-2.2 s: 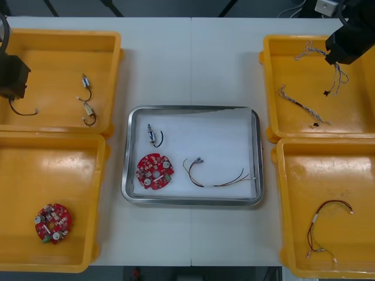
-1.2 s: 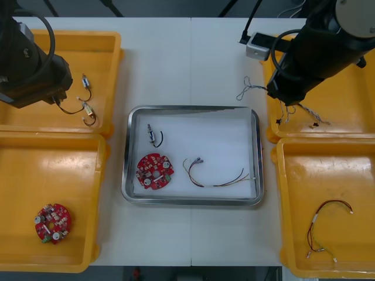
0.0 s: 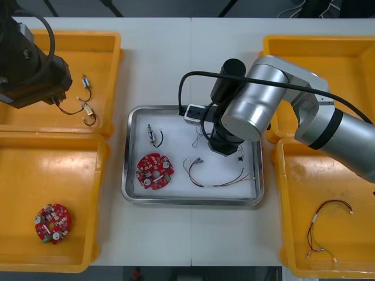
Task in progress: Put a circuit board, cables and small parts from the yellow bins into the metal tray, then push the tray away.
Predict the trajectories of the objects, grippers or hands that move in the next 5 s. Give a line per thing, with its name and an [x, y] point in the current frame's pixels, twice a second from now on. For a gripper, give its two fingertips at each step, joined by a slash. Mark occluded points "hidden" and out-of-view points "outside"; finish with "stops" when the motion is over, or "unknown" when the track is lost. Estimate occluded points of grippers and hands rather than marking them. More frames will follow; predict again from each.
small metal part with black wire: [60, 98] [60, 98] [60, 98] [60, 101] [77, 111] [121, 124] [155, 130] [170, 133] [173, 140] [174, 142] hidden
robot's left gripper: [62, 98]/[54, 101] [62, 98]/[54, 101] [62, 98]/[54, 101] [62, 101]/[54, 104] [78, 109]/[71, 112] [122, 122]/[115, 124] [158, 127]/[151, 129] [173, 130]/[167, 131] [178, 138]/[172, 139] [180, 142]/[173, 143] [176, 143]/[170, 143]
robot's right gripper: [219, 138]/[219, 137] [219, 147]/[225, 130] [233, 132]/[241, 115] [283, 107]/[296, 94] [326, 106]/[347, 104] [355, 125]/outside [360, 148]/outside [355, 151]/outside [349, 154]/[370, 159] stops

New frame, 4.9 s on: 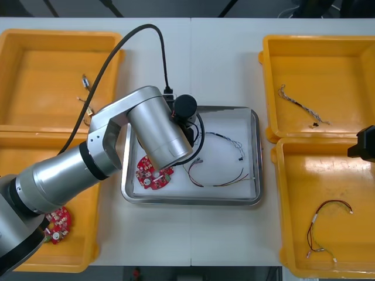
robot's left gripper: [176, 142]/[170, 142] [176, 142]/[168, 142] [182, 140]/[166, 141] [193, 142]/[173, 142] [116, 117]/[92, 120] [46, 107]/[20, 110] [29, 135]/[6, 136] [27, 146]/[4, 148] stops
robot's right gripper: [348, 154]/[370, 159] [348, 154]/[370, 159] [348, 154]/[370, 159] [348, 154]/[370, 159] [348, 154]/[370, 159] [329, 152]/[349, 154] [288, 156]/[306, 148] [245, 174]/[258, 159] [208, 193]/[213, 172] [193, 216]/[195, 194] [195, 214]/[195, 194]

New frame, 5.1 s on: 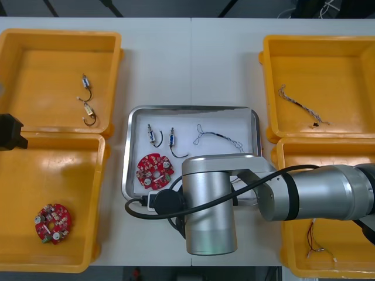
grey twisted cable: [220, 140] [220, 140] [220, 138] [219, 120] [215, 96] [214, 74] [212, 58] [213, 52] [213, 52] hidden [213, 52]
small metal part with black wire: [174, 142] [174, 142] [175, 141] [174, 123] [172, 100] [172, 78] [171, 61] [173, 55] stops
metal tray: [193, 155] [193, 155] [193, 154] [192, 134] [189, 108] [188, 85] [187, 68] [189, 62] stops
round red circuit board: [155, 171] [155, 171] [155, 170] [155, 151] [154, 125] [154, 101] [154, 84] [156, 78] stops
small metal part with black wire: [154, 136] [154, 137] [154, 135] [154, 118] [151, 95] [152, 74] [152, 57] [155, 51] stops
red, black and yellow cable: [215, 175] [215, 175] [215, 174] [214, 154] [211, 127] [209, 104] [208, 85] [210, 80] stops
robot's right gripper: [194, 214]/[195, 193] [191, 214]/[192, 193] [192, 204]/[192, 198] [194, 180]/[194, 175] [190, 148]/[190, 143] [188, 125]/[188, 121] [186, 106]/[186, 102] [187, 100]/[187, 95] [190, 105]/[190, 87] [199, 108]/[203, 89] [227, 106]/[241, 90]

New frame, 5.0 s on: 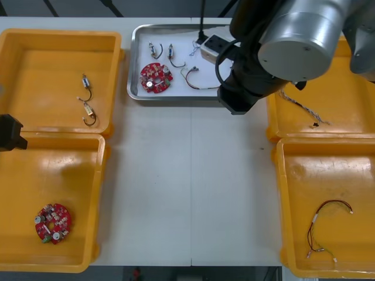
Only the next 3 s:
robot's right gripper: [227, 106]/[241, 90] [279, 114]/[299, 107] [322, 128]/[345, 128] [342, 144]/[365, 148] [347, 147]/[370, 150] [345, 150]/[368, 150] [345, 150]/[368, 150]

